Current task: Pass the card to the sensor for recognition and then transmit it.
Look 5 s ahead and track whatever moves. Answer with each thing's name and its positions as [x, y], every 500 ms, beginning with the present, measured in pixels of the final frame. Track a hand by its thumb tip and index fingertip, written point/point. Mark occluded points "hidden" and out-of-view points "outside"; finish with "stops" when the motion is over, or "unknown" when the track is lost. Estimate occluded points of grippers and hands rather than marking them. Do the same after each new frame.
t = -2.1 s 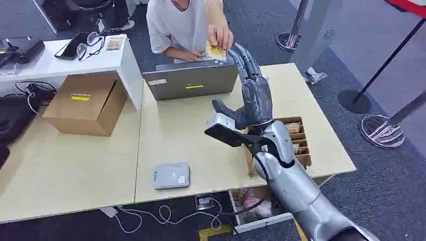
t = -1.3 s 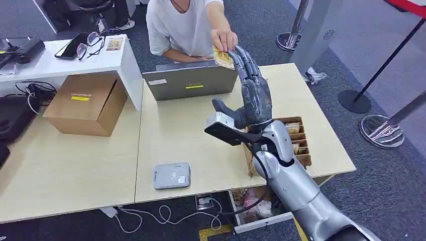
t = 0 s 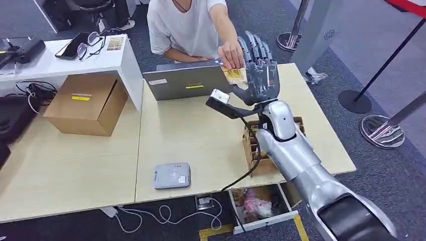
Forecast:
yellow printed card: [235, 75] [235, 70] [235, 65] [241, 66] [242, 67] [222, 103] [210, 138] [206, 152] [204, 159] [196, 172] [184, 178]
robot hand: [234, 87]/[240, 38] [237, 78]/[240, 50] [240, 69]/[241, 63] [242, 70]/[244, 63] [242, 73]/[245, 65] [231, 101]/[230, 95] [220, 134]/[220, 128] [214, 147]/[216, 142] [210, 154]/[213, 149] [201, 168]/[204, 163] [188, 173]/[193, 167]
human hand on the right: [228, 67]/[233, 68] [230, 69]/[235, 65] [233, 71]/[236, 63] [231, 69]/[242, 61] [244, 57]/[252, 59] [238, 65]/[244, 67] [240, 66]/[246, 68] outside outside [228, 63]/[233, 66] [230, 62]/[235, 65]
human hand on the left: [204, 58]/[208, 62] [205, 58]/[209, 61] [205, 58]/[210, 61] [209, 57]/[216, 61] [220, 55]/[227, 59] [230, 61]/[236, 65] [231, 62]/[237, 65] [217, 59]/[222, 64] [217, 58]/[223, 64] [218, 58]/[224, 63] [221, 58]/[227, 63]

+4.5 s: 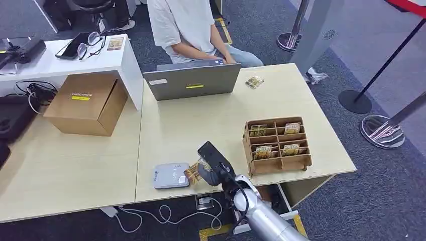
yellow printed card: [196, 172] [184, 178] [172, 184] [170, 178] [175, 177] [177, 180] [178, 180] [178, 179] [179, 178] [183, 176] [187, 175]
robot hand: [201, 168]/[204, 163] [188, 173]/[193, 167] [176, 178]/[181, 172] [173, 171]/[179, 166] [178, 171]/[184, 165] [180, 174]/[186, 168] [180, 173]/[186, 167] [180, 173]/[187, 167] [181, 172]/[188, 166] [186, 171]/[192, 165] [191, 171]/[196, 165]
human hand on the left: [218, 58]/[224, 63] [221, 58]/[227, 63] [224, 58]/[230, 63] [222, 58]/[228, 63] [217, 58]/[222, 63] [208, 59]/[213, 65] [206, 60]/[211, 65] stops

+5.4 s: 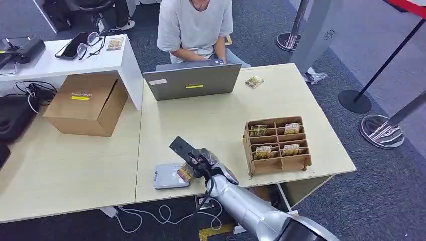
yellow printed card: [186, 172] [176, 163] [173, 109] [180, 55] hidden hidden hidden hidden [255, 76] [255, 78] [254, 79]
robot hand: [190, 168]/[195, 163] [180, 159]/[184, 148] [179, 105]/[179, 97] [181, 52]/[181, 43] [184, 40]/[179, 30] [187, 43]/[182, 34] [186, 53]/[179, 29] [176, 64]/[175, 15] [180, 78]/[187, 26] [212, 111]/[204, 65] [244, 144]/[221, 105]
human hand on the right: outside [236, 50]/[240, 54] [224, 20]/[216, 32] [210, 19]/[204, 30] [201, 39]/[188, 53] [195, 42]/[182, 49] [194, 42]/[182, 47] outside [253, 72]/[260, 79] stops

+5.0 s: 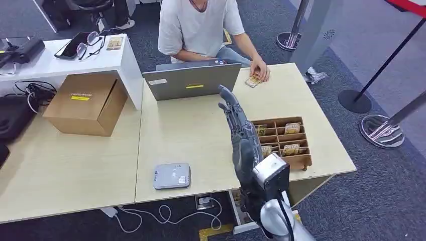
robot hand: [244, 144]/[221, 105] [243, 145]/[233, 108] [242, 147]/[246, 111] [243, 150]/[257, 115] [242, 157]/[253, 121] [240, 153]/[246, 115] [244, 149]/[244, 108] [255, 154]/[254, 114] [266, 159]/[265, 120] [274, 164]/[268, 127] [272, 164]/[264, 127]
human hand on the left: [213, 59]/[217, 63] [209, 58]/[213, 62] [204, 57]/[208, 61] [202, 57]/[207, 59] [203, 59]/[208, 62] [200, 60]/[204, 64] outside outside [198, 60]/[202, 64] [196, 60]/[201, 64] outside

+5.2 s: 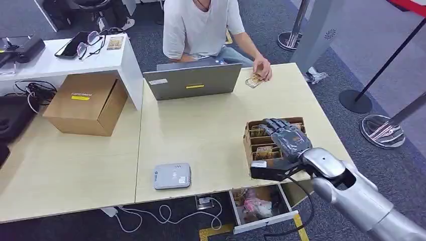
robot hand: [268, 163]/[260, 126] [266, 162]/[257, 126] [267, 159]/[254, 124] [269, 159]/[257, 128] [275, 162]/[265, 139] [278, 163]/[270, 144] [268, 157]/[260, 135] [258, 152]/[251, 134] [264, 156]/[259, 139] [275, 160]/[269, 146] [277, 160]/[273, 152]

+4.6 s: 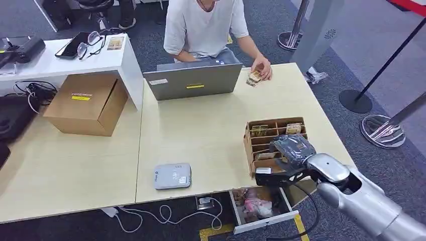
yellow printed card: [268, 156] [268, 158] [268, 154] [269, 149] [270, 144] [265, 110] [261, 76] [258, 69] [253, 57] hidden hidden
robot hand: [277, 161]/[272, 148] [278, 159]/[274, 152] [279, 153]/[275, 146] [280, 146]/[276, 140] [281, 140]/[278, 133] [280, 107]/[277, 101] [278, 75]/[276, 68] [273, 70]/[274, 62] [266, 73]/[269, 52] [259, 84]/[268, 49] [253, 94]/[269, 49]
human hand on the right: [252, 72]/[262, 76] [252, 71]/[262, 76] [256, 60]/[267, 65] [259, 49]/[272, 55] [262, 37]/[277, 44] [268, 45]/[264, 60] [273, 52]/[252, 76] [260, 56]/[238, 71] [251, 51]/[236, 61] [250, 51]/[245, 61] [250, 52]/[254, 63]
human hand on the left: [198, 60]/[203, 65] [198, 60]/[203, 65] [198, 60]/[203, 65] [198, 60]/[203, 65] [198, 60]/[203, 65] [198, 60]/[202, 65] [197, 61]/[202, 65] [197, 61]/[202, 65] [204, 54]/[203, 60] stops

